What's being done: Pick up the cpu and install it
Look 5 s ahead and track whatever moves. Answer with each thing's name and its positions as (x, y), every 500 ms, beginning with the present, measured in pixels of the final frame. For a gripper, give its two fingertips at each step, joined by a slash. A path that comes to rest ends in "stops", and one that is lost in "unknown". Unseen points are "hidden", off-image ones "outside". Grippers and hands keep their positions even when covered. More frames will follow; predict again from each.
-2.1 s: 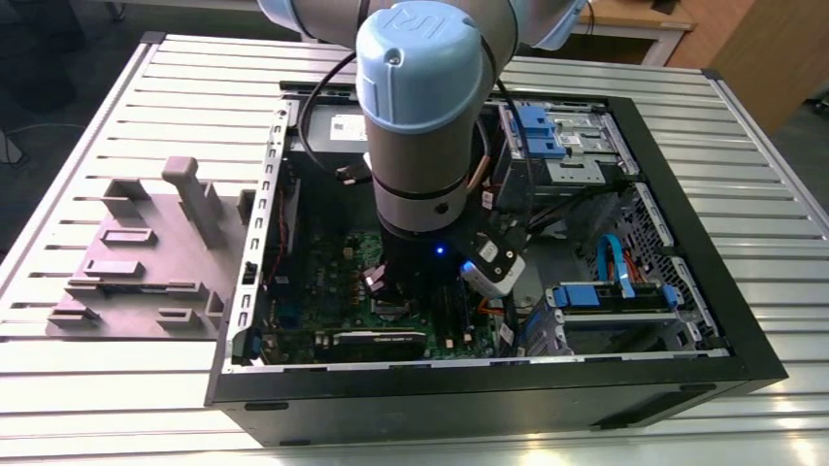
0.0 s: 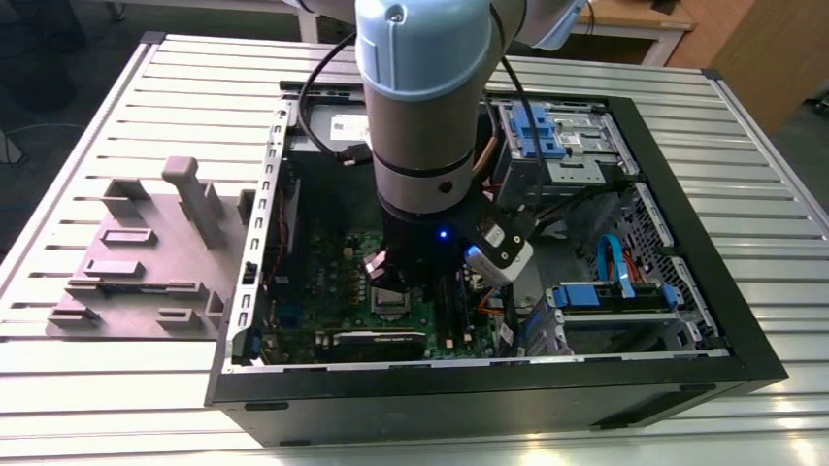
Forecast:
gripper: (430, 301)/(430, 301) (431, 300)/(430, 300) (430, 298)/(430, 298) (431, 293)/(430, 293) (429, 288)/(429, 288) (425, 284)/(425, 284) (423, 280)/(423, 280) (423, 275)/(423, 275) stops

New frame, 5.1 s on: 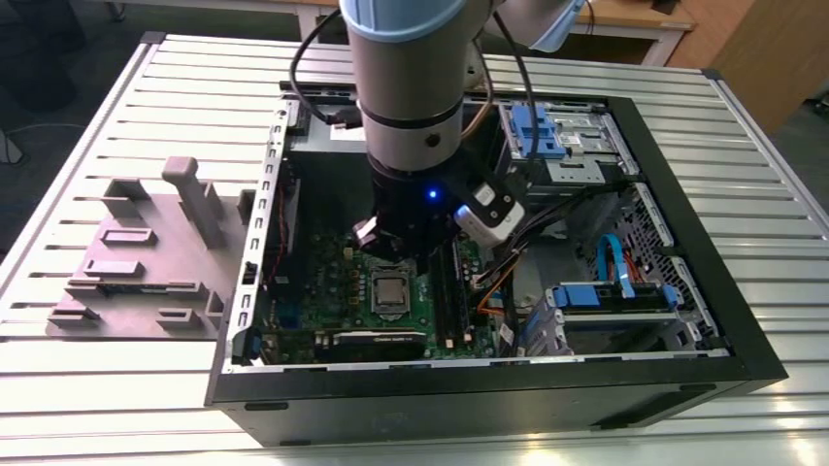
gripper: (424, 273)/(424, 273) (424, 274)/(423, 274) (423, 274)/(423, 274) (423, 275)/(423, 275) (422, 278)/(422, 278) (422, 280)/(422, 280) (422, 283)/(422, 283) (422, 284)/(422, 284) stops

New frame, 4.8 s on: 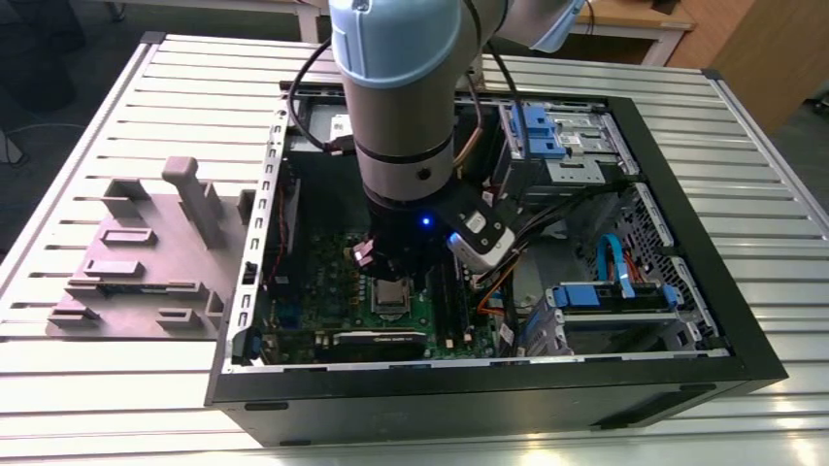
gripper: (422, 290)/(422, 290) (422, 292)/(421, 292) (421, 295)/(421, 295) (421, 297)/(421, 297) (421, 298)/(421, 298) (422, 300)/(422, 300) (423, 300)/(423, 300) (423, 301)/(423, 301) (423, 302)/(423, 302) stops

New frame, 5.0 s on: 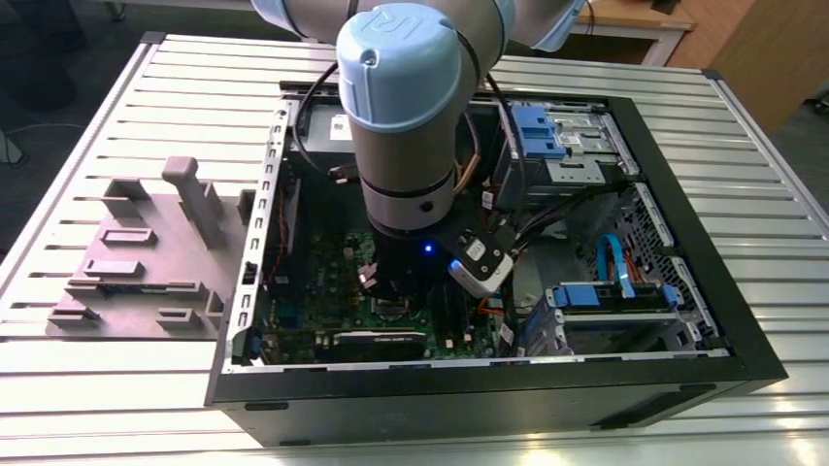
gripper: (424, 308)/(424, 308) (424, 308)/(424, 309) (424, 307)/(424, 307) (425, 304)/(425, 304) (425, 298)/(425, 299) (426, 294)/(426, 295) (426, 295)/(426, 295) (417, 296)/(417, 296) (410, 296)/(410, 296) stops

